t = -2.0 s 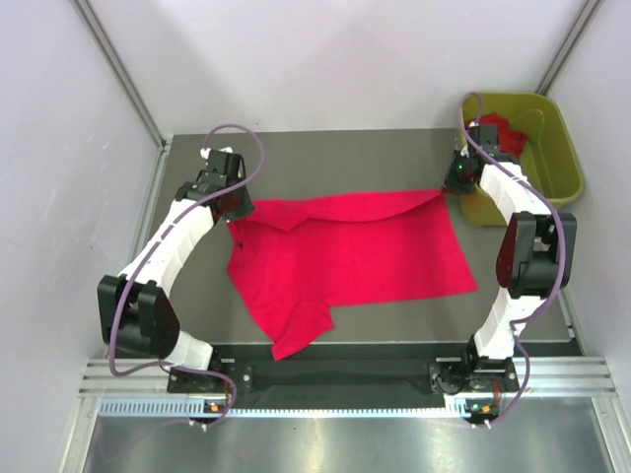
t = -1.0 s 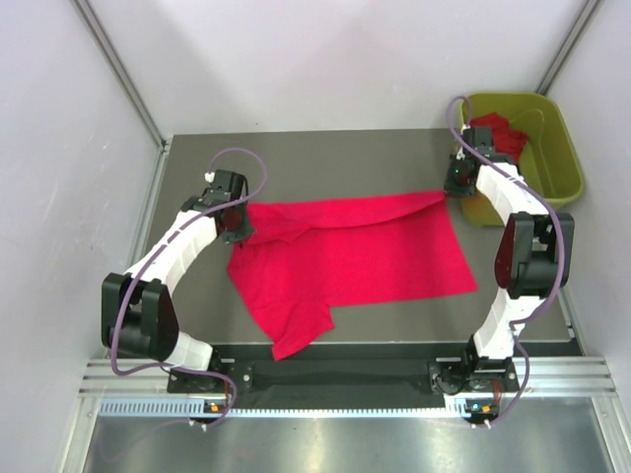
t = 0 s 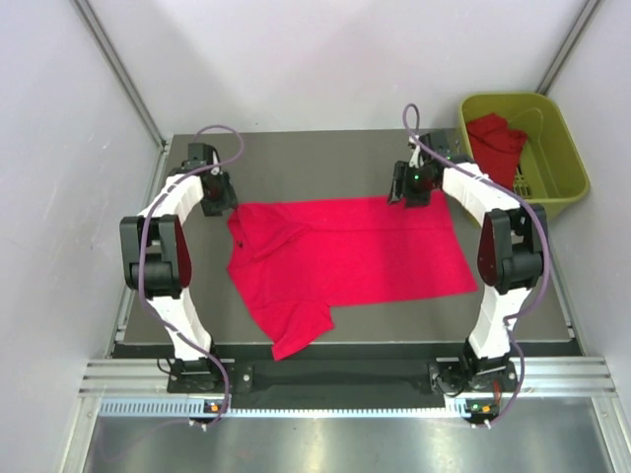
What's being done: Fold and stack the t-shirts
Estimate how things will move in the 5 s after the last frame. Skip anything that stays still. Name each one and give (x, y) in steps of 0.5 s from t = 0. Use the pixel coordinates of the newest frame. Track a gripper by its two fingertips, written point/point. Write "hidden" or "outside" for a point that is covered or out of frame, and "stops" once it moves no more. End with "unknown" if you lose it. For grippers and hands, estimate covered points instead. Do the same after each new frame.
robot's left gripper: (223, 213)/(237, 209) (239, 252)/(251, 245) (248, 258)/(260, 250) (253, 260)/(263, 252) (258, 252)/(259, 251) (257, 240)/(257, 240) (255, 246)/(255, 246) (255, 250)/(255, 250) (254, 257)/(254, 257) (237, 266)/(246, 256) (226, 207)/(239, 197)
robot's right gripper: (388, 204)/(403, 207) (308, 235)/(312, 236) (298, 242)/(300, 243) (292, 240)/(296, 242) (289, 238)/(293, 240) (289, 238)/(289, 238) (294, 247)/(294, 247) (297, 248)/(298, 248) (300, 251)/(300, 251) (305, 260)/(306, 260) (325, 247)/(334, 250)

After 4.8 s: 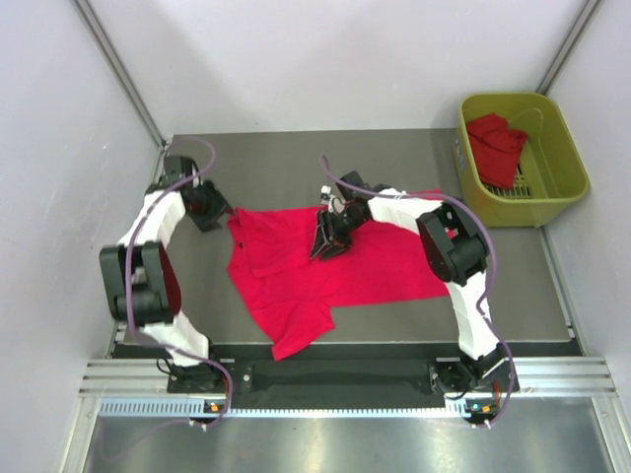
bright red t-shirt: (339, 263) (339, 263) (337, 263) (327, 260) (314, 255) stops
robot's left gripper: (222, 225)/(235, 214) (233, 209)/(242, 202) (237, 211)/(237, 211) (212, 208)/(212, 208) (195, 206)/(205, 196) (204, 214)/(216, 204) (235, 257)/(246, 247) (234, 226)/(247, 215) (211, 219)/(226, 208) (209, 215)/(222, 205) (210, 214)/(221, 205)
robot's right gripper: (312, 257)/(321, 259) (339, 247)/(348, 250) (363, 228)/(371, 232) (373, 227)/(382, 231) (390, 218)/(400, 221) (407, 205)/(422, 207) (408, 213)/(423, 217) (410, 192)/(426, 195) (410, 183)/(423, 185) (410, 189)/(418, 190) (418, 186)/(418, 186)

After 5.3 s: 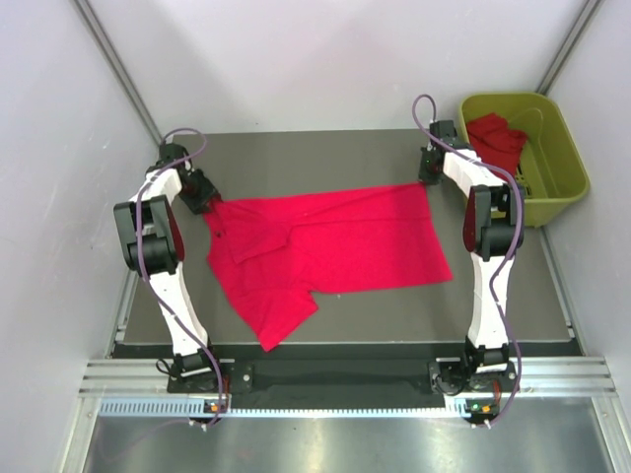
robot's left gripper: (210, 210)/(221, 201) (208, 205)/(220, 195) (214, 202)/(215, 201) (215, 195)/(216, 195) (200, 193)/(209, 186) (228, 221)/(238, 215) (244, 304)/(254, 297) (241, 331)/(253, 323) (246, 332)/(254, 326) (251, 323)/(251, 323) (257, 306)/(257, 306)
robot's right gripper: (424, 184)/(424, 184) (419, 177)/(431, 179) (415, 177)/(427, 179) (411, 180)/(423, 181) (413, 179)/(427, 181) (414, 210)/(430, 213) (416, 252)/(433, 256) (413, 254)/(429, 259) (413, 258)/(430, 263) (431, 268)/(441, 273) (439, 275)/(448, 283)

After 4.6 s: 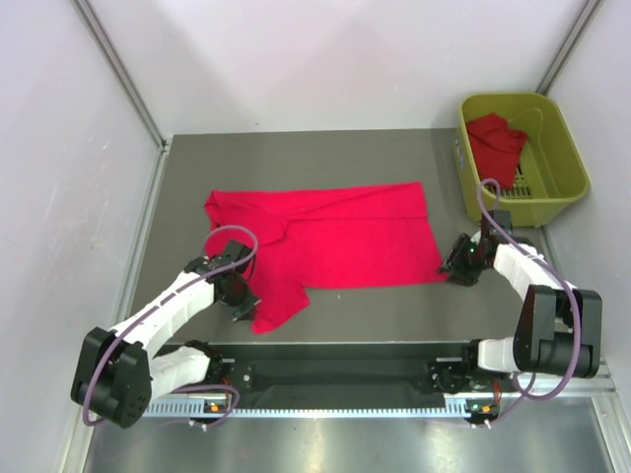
bright red t-shirt: (315, 245) (317, 244) (319, 241) (321, 236) (321, 232) (321, 230) (321, 228) (320, 225) stops
robot's left gripper: (253, 317)/(253, 317) (258, 305)/(258, 305) (256, 293)/(256, 293) (257, 249)/(257, 249) (244, 227)/(244, 227) (249, 231)/(249, 231) (244, 232)/(244, 232) (237, 214)/(237, 214) (239, 206)/(239, 206) (242, 196)/(242, 196) (243, 193)/(243, 193)
robot's right gripper: (438, 272)/(447, 279) (438, 275)/(445, 282) (442, 280)/(442, 280) (443, 256)/(443, 256) (436, 249)/(436, 249) (442, 252)/(442, 252) (446, 252)/(446, 252) (438, 231)/(438, 231) (433, 216)/(433, 216) stops

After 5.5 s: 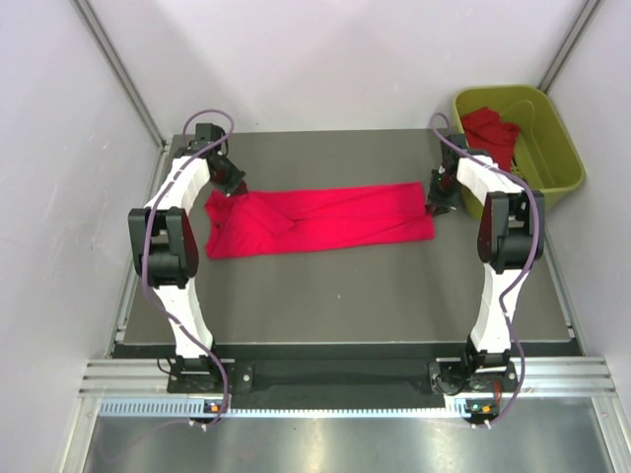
robot's left gripper: (245, 191)/(245, 191) (241, 188)/(241, 188) (236, 193)/(236, 193) (227, 194)/(227, 194) (227, 195)/(227, 195) (230, 196)/(230, 196) (229, 198)/(229, 198) (217, 208)/(230, 198) (208, 255)/(223, 240) (208, 269)/(221, 250) (212, 270)/(224, 252)
robot's right gripper: (428, 213)/(433, 215) (425, 206)/(437, 209) (421, 202)/(434, 206) (414, 202)/(427, 206) (416, 212)/(426, 215) (416, 217)/(425, 221) (420, 208)/(420, 208) (418, 205)/(434, 210) (419, 239)/(435, 247) (421, 239)/(432, 250) (422, 232)/(429, 241)

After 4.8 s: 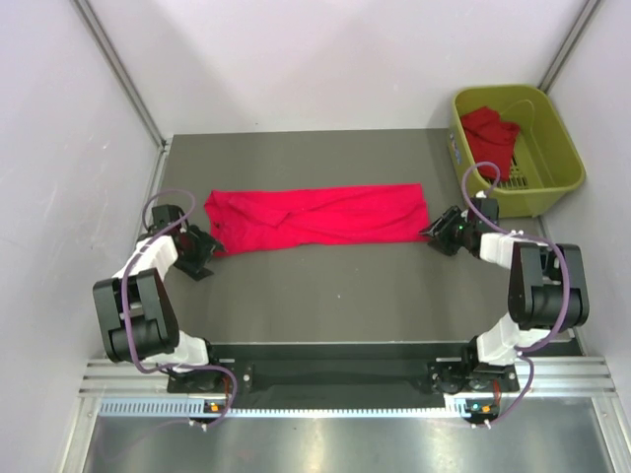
bright red t-shirt: (315, 218) (317, 218) (320, 222) (322, 230) stops
robot's left gripper: (212, 271)/(224, 252) (214, 257)/(218, 252) (208, 256)/(208, 256) (191, 272)/(197, 264) (213, 256)/(220, 248) (235, 244)/(246, 234) (229, 231)/(235, 228) (224, 237)/(234, 233) (225, 234)/(234, 230) (229, 231)/(231, 230) (227, 229)/(227, 229)
robot's right gripper: (422, 233)/(429, 242) (426, 236)/(427, 237) (436, 246)/(436, 246) (440, 255)/(440, 255) (441, 252)/(455, 259) (416, 225)/(428, 229) (400, 228)/(413, 231) (400, 228)/(412, 232) (400, 229)/(412, 232) (400, 232)/(412, 235) (401, 235)/(413, 239)

